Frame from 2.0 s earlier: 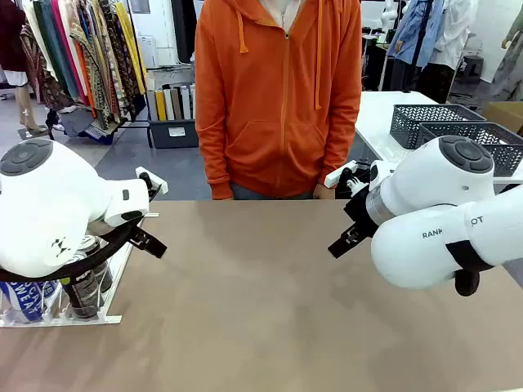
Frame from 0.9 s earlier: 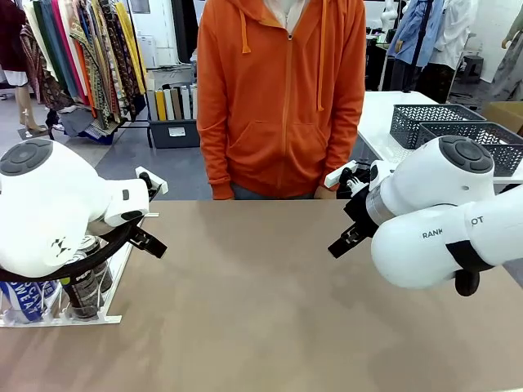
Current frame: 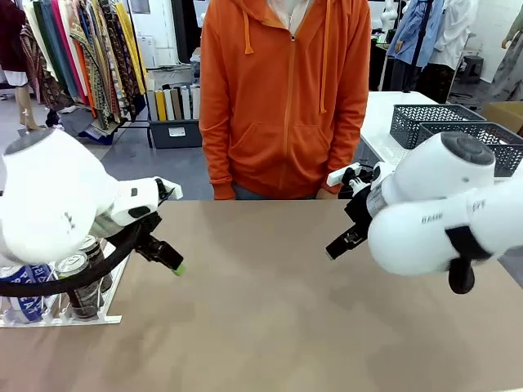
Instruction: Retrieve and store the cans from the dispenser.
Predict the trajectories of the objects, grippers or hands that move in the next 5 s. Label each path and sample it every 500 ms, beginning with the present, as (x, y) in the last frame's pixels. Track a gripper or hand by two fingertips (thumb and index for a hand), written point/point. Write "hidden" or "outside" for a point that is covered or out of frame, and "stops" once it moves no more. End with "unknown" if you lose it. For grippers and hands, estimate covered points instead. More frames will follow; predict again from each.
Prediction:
dark gray plastic basket: (471, 149) (471, 149) (471, 149) (471, 149) (471, 150) (462, 165) (425, 213) (417, 247) (418, 258) stops
hand on the left: outside outside (353, 198)/(355, 209) (407, 162)/(415, 176) (447, 138)/(461, 152) (415, 145)/(429, 159) (367, 166)/(366, 186) (357, 187)/(350, 210) (358, 193)/(349, 219) (318, 196)/(312, 220) (248, 204)/(244, 217)
hand on the right: (317, 204)/(322, 216) (324, 202)/(329, 212) (350, 181)/(356, 189) (399, 137)/(398, 148) (425, 121)/(426, 128) (418, 130)/(414, 139) (409, 162)/(421, 168) (413, 188)/(428, 191) (418, 198)/(430, 199) (386, 198)/(394, 204) (324, 201)/(330, 212)
robot's left gripper: (177, 269)/(152, 254) (150, 217)/(136, 231) outside outside outside outside (35, 210)/(4, 235) (69, 271)/(19, 273) (71, 272)/(22, 274) (95, 280)/(48, 282) (97, 280)/(51, 283)
robot's right gripper: (361, 239)/(333, 255) (375, 227)/(355, 210) outside outside outside stops

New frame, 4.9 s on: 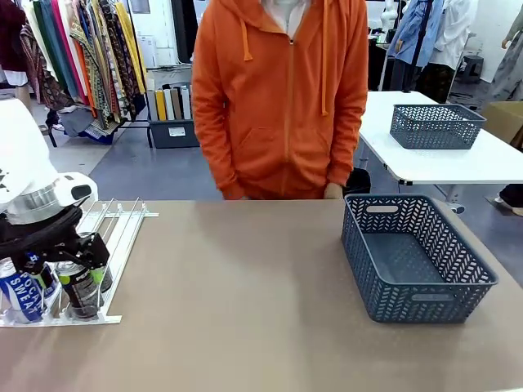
black Pepsi can: (78, 285) (78, 285) (77, 285) (77, 284) (49, 257) (30, 245) (30, 247) (128, 228) (234, 251) (253, 258) (252, 259)
black Pepsi can: (91, 263) (91, 263) (91, 263) (91, 263) (82, 281) (80, 285) stops
hand on the right: (325, 201)/(331, 212) (321, 203)/(326, 214) (318, 205)/(324, 215) (320, 204)/(326, 215) (327, 204)/(333, 214) (339, 205)/(345, 215) outside outside outside outside (336, 206)/(342, 216)
robot's left gripper: (97, 281)/(51, 283) (97, 277)/(51, 280) (91, 280)/(60, 282) (91, 280)/(61, 281) (70, 253)/(35, 255) (33, 227)/outside (42, 236)/(1, 238) (140, 222)/(109, 214) (258, 253)/(235, 241) (266, 257)/(243, 246) (262, 258)/(240, 248)

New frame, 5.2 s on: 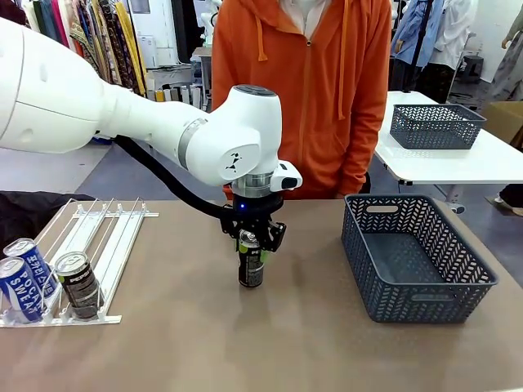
black Pepsi can: (251, 259) (251, 259) (255, 256) (259, 252) (264, 247) (333, 236) (402, 225) stops
hand on the left: outside outside outside outside (279, 226)/(267, 251) (348, 214)/(346, 231) (414, 202)/(424, 209) (379, 196)/(390, 198) (271, 184)/(266, 190) outside outside
hand on the right: (336, 206)/(342, 216) (336, 206)/(342, 216) (336, 204)/(341, 215) (335, 202)/(341, 213) (335, 200)/(340, 211) outside outside outside (325, 204)/(331, 215) (316, 205)/(322, 215) (314, 204)/(320, 215)
robot's left gripper: (263, 259)/(241, 249) (271, 253)/(237, 239) (210, 175)/(170, 171) (10, 144)/(11, 171) outside outside outside outside (60, 230)/(19, 240) (87, 258)/(45, 264) (95, 272)/(53, 276)

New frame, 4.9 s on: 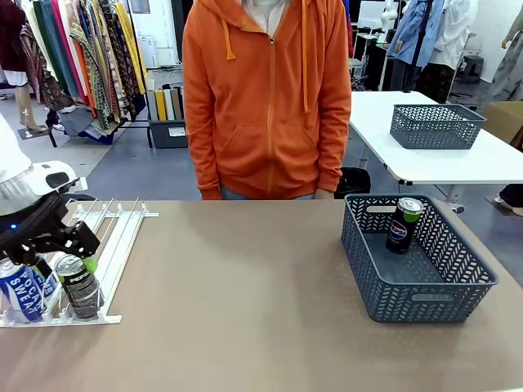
black Pepsi can: (80, 285) (80, 285) (79, 285) (67, 268) (45, 248) (36, 245) (83, 243) (186, 243) (245, 266) (248, 270) (250, 271)
robot's left gripper: (93, 270)/(51, 274) (97, 271)/(57, 274) (92, 275)/(65, 277) (91, 271)/(63, 273) (54, 230)/(20, 229) (49, 232)/(14, 231) (71, 228)/(40, 228) (209, 236)/(183, 233) (258, 259)/(233, 250) (265, 267)/(241, 257) (268, 265)/(242, 254)

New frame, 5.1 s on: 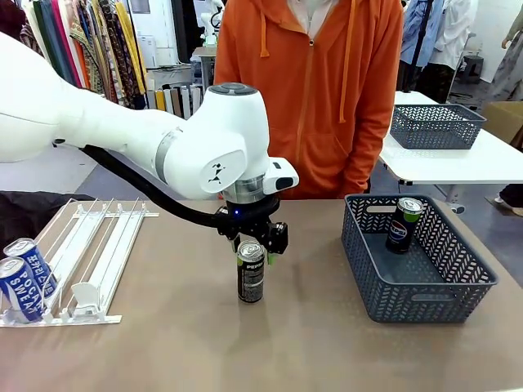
black Pepsi can: (251, 271) (251, 271) (251, 271) (282, 258) (333, 235) (374, 219) (373, 224) stops
hand on the left: outside (176, 194)/(166, 201) (170, 194)/(164, 202) (223, 196)/(221, 205) (316, 199)/(318, 209) (390, 202)/(394, 213) (352, 192)/(354, 202) (292, 187)/(289, 197) (228, 207)/(222, 218) outside outside
hand on the right: outside outside outside outside outside outside outside (322, 204)/(327, 214) (314, 205)/(320, 215) (321, 202)/(328, 211) (332, 198)/(339, 205)
robot's left gripper: (270, 262)/(240, 251) (257, 224)/(217, 214) (72, 206)/(53, 221) outside outside outside outside (4, 247)/outside (14, 246)/outside (15, 268)/outside (28, 277)/outside

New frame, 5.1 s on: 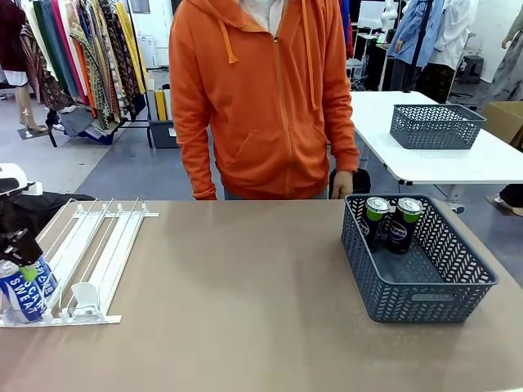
dark gray plastic basket: (418, 258) (418, 258) (418, 258) (445, 226) (472, 186) (469, 153) (473, 150) stops
black Pepsi can: (404, 225) (404, 225) (404, 225) (427, 199) (448, 167) (439, 144) (443, 142) stops
black Pepsi can: (373, 224) (373, 224) (373, 224) (406, 201) (440, 173) (445, 151) (450, 149) stops
blue Pocari Sweat can: (21, 290) (21, 290) (21, 290) (21, 290) (17, 285) (2, 264) hidden hidden (110, 201) (227, 225) (270, 260)
blue Pocari Sweat can: (32, 269) (32, 269) (32, 269) (32, 269) (31, 271) (25, 282) (21, 290) stops
hand on the left: outside (260, 194)/(253, 201) (338, 207)/(334, 227) (402, 192)/(405, 210) (450, 166)/(460, 180) (462, 142)/(474, 152) (460, 143)/(467, 155) (412, 157)/(410, 173) outside outside outside
hand on the right: (334, 198)/(342, 203) (421, 196)/(432, 216) (432, 212)/(450, 219) (440, 183)/(459, 185) (447, 145)/(463, 146) (431, 125)/(439, 127) (429, 122)/(433, 129) (401, 139)/(398, 152) (335, 195)/(339, 203) (320, 205)/(325, 215) (321, 206)/(327, 216)
robot's left gripper: (30, 278)/outside (31, 283)/outside (32, 284)/outside (26, 286)/outside (24, 283)/outside outside outside outside (96, 183)/(64, 176) (269, 223)/(246, 213) (282, 274)/(260, 263)

